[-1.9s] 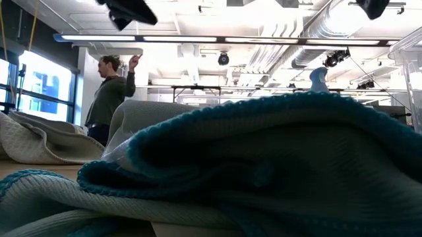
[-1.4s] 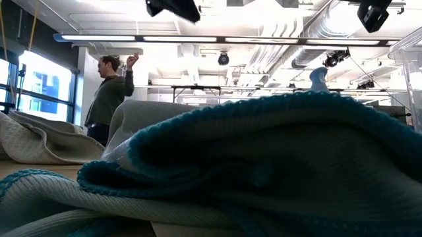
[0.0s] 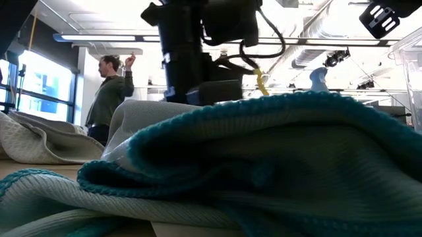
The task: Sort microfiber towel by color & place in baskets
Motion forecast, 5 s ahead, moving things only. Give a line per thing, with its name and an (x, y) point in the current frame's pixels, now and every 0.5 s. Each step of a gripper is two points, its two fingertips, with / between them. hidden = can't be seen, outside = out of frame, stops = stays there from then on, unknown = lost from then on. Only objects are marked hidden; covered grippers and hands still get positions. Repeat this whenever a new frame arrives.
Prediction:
light blue-gray towel: hidden (215, 105) (200, 73) (184, 44) (197, 26) (199, 33) (219, 48) (209, 74) (205, 79) (210, 95) (212, 115)
robot's left gripper: (193, 157)/(193, 157) (205, 31)/(205, 31) outside outside outside outside outside (196, 5)/(196, 5) (191, 10)/(191, 10) (220, 28)/(220, 28) (223, 76)/(223, 76)
robot's right gripper: (377, 1)/(377, 1) (377, 1)/(377, 1) (363, 7)/(363, 7) (346, 16)/(346, 16) (334, 20)/(334, 20) (326, 26)/(326, 26) (323, 30)/(323, 30) (324, 29)/(324, 29) stops

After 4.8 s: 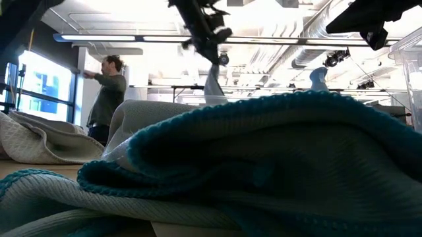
light blue-gray towel: (212, 112) (211, 118) (210, 123) stops
robot's left gripper: (216, 62)/(216, 62) (217, 95)/(217, 95) (218, 107)/(222, 106) (212, 74)/(219, 72) (193, 45)/(195, 44) (181, 6)/(181, 6) (152, 6)/(152, 6) (106, 12)/(106, 12) (77, 27)/(77, 27) (70, 44)/(70, 44) (73, 57)/(73, 57)
robot's right gripper: (327, 30)/(327, 30) (327, 32)/(327, 32) (328, 33)/(328, 33) (331, 34)/(331, 34) (340, 35)/(340, 35) (349, 35)/(349, 35) (349, 34)/(349, 34) (337, 33)/(337, 33) (302, 27)/(302, 27) (269, 30)/(269, 30) (249, 25)/(249, 25)

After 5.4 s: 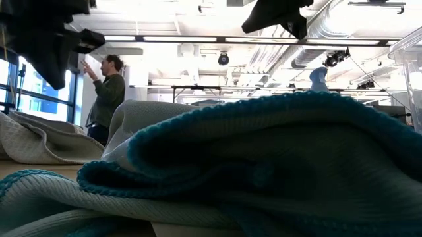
cream waffle-weave towel: (45, 140) (45, 140) (45, 140) (44, 139) (80, 108) (119, 79) (180, 68) (212, 65) (237, 65) (234, 69) (222, 63)
robot's left gripper: (63, 88)/(63, 88) (73, 102)/(60, 102) (49, 132)/(38, 132) (46, 116)/(45, 116) (108, 13)/(108, 13) outside outside outside outside outside outside
robot's right gripper: (246, 30)/(246, 30) (244, 27)/(244, 27) (244, 27)/(244, 27) (244, 27)/(244, 27) (242, 25)/(242, 26) outside outside outside outside outside outside

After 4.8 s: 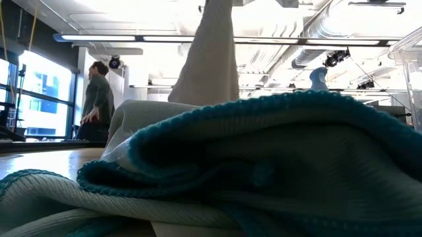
cream waffle-weave towel: (208, 76) (238, 50) (255, 45) (303, 26) (373, 3) hidden hidden hidden hidden hidden hidden
robot's left gripper: outside outside outside outside (189, 7)/(189, 5) (178, 14)/(178, 11) stops

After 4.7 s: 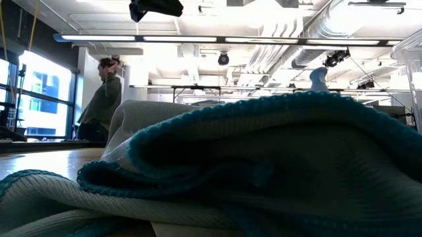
blue towel with teal edging: (248, 172) (248, 172) (248, 172) (248, 172) (248, 172) (248, 172) (248, 172) (239, 175) (214, 132) (113, 92) (163, 79)
robot's left gripper: (179, 13)/(180, 10) (179, 12)/(180, 9) (175, 5)/(175, 1) outside outside outside (10, 75)/(25, 61) outside/(12, 219) (83, 80)/(84, 80) outside outside
robot's right gripper: outside outside outside outside (315, 4)/(315, 4) (314, 12)/(314, 12) (318, 16)/(318, 16) (322, 16)/(322, 16) (324, 19)/(324, 19) (309, 12)/(309, 12) outside/(260, 9)

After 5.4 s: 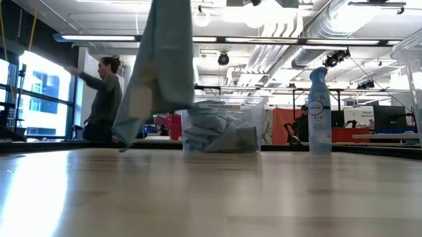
light blue-gray towel: (208, 121) (208, 121) (208, 121) (208, 121) (208, 122) (208, 123) (208, 126) (208, 130) stops
blue towel with teal edging: (160, 62) (173, 58) (182, 45) (190, 33) (199, 41) (207, 63) (215, 85) (221, 106) (223, 113) (221, 110) (220, 109)
robot's left gripper: outside outside outside outside outside (103, 14)/(105, 9) (100, 13)/(101, 8) stops
robot's right gripper: outside outside (160, 16)/(165, 20) (178, 5)/(178, 5) (206, 3)/(206, 3) (217, 38)/(217, 38) (226, 78)/(226, 78) (216, 112)/(216, 112) (217, 123)/(218, 123) (212, 95)/(223, 101) (234, 68)/(241, 71)

